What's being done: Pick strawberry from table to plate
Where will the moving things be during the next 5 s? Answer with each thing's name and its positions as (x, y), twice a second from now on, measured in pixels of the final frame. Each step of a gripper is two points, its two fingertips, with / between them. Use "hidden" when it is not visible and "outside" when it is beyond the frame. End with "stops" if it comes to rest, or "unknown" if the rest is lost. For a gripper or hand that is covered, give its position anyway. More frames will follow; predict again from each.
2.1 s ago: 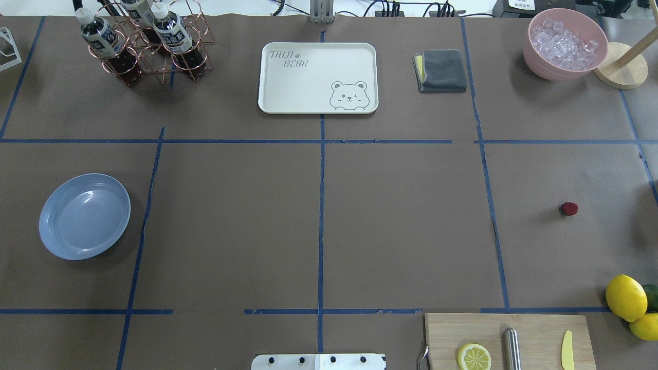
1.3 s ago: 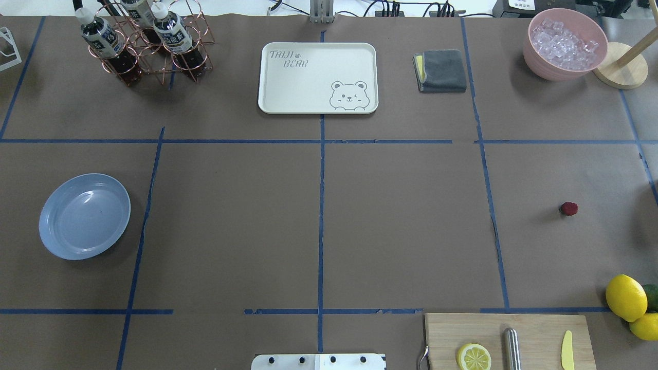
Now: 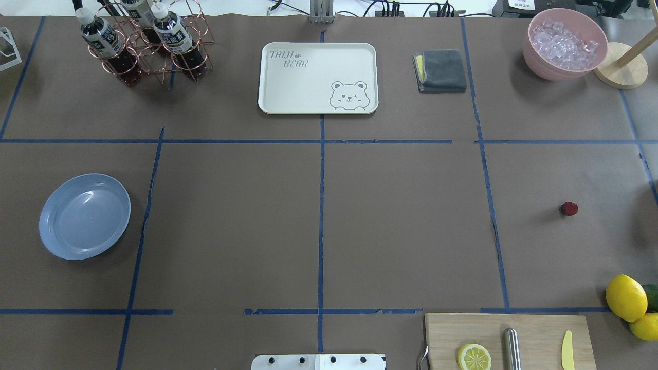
blue plate: (84, 216) (84, 216) (84, 216) (84, 216) (84, 216) (84, 216) (84, 216) (96, 213) (137, 201) (179, 190) (293, 198)
robot's left gripper: outside outside/(16, 199) (22, 197)/(42, 212) (32, 199)/(51, 212) (40, 200)/(56, 211) (44, 201)/(57, 210) (48, 204)/(58, 210) (54, 206)/(62, 211) (66, 203)/(67, 204) (120, 186)/(121, 186) (253, 213)/(255, 212)

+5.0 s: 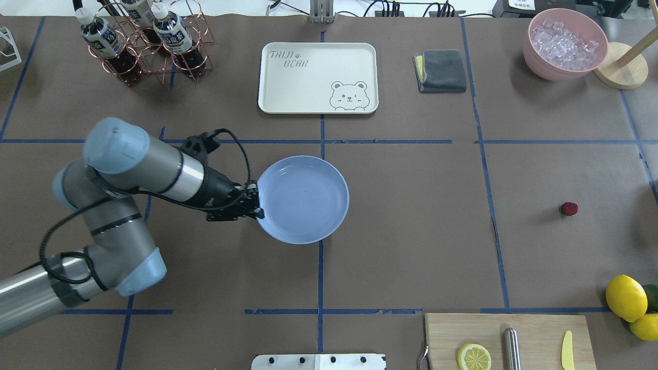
blue plate: (302, 199) (324, 208) stops
robot's left gripper: (259, 215)/(261, 214) (290, 229)/(292, 228) (286, 230)/(289, 229) (276, 235)/(297, 222) (273, 234)/(295, 220) (274, 233)/(296, 219) stops
robot's right gripper: outside outside outside outside (614, 193)/(646, 188) (564, 200)/(599, 199) (558, 207)/(592, 204) (557, 209)/(589, 206) (559, 210)/(584, 209) (560, 211)/(571, 210) (514, 202)/(526, 202)

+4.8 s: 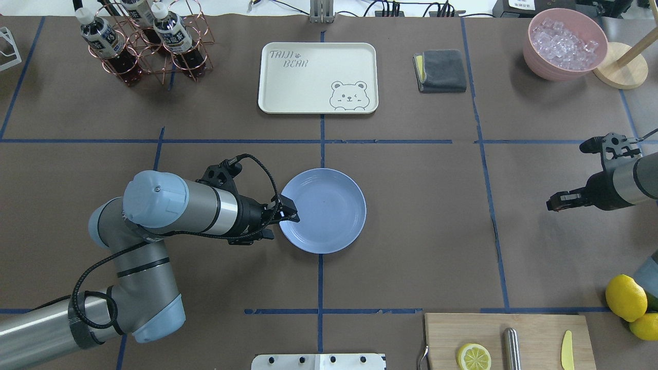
red strawberry: hidden (466, 207) (386, 210) hidden hidden hidden hidden (325, 211) stops
robot's left gripper: (273, 233)/(297, 218) (270, 222)/(294, 206) (229, 196)/(253, 179) (178, 180)/(208, 159) (173, 178)/(203, 157) (172, 178)/(202, 157) (172, 179)/(202, 158) (163, 181)/(194, 162) (118, 182)/(151, 174) (22, 146)/(57, 153) outside
robot's right gripper: (545, 206)/(557, 205) (468, 204)/(480, 206) (375, 209)/(387, 213) (311, 203)/(323, 209) (311, 206)/(324, 211) (318, 211)/(330, 216) (312, 209)/(335, 218) (325, 200)/(363, 214) (439, 190)/(481, 197) (558, 159)/(600, 157) (641, 136)/outside

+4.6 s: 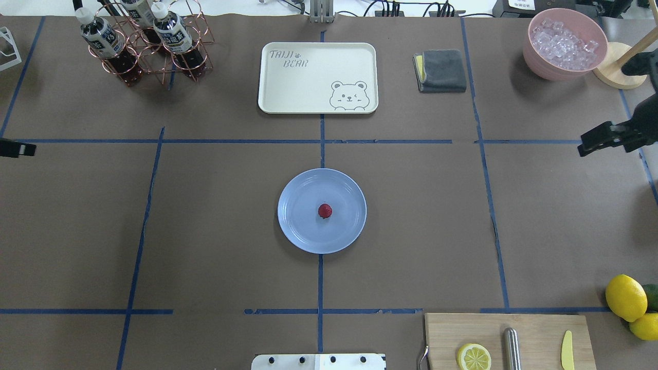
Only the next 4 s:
robot's left gripper: outside/(34, 150) outside outside outside outside outside outside outside outside
robot's right gripper: (580, 153)/(622, 149) (652, 134)/outside outside outside outside outside stops

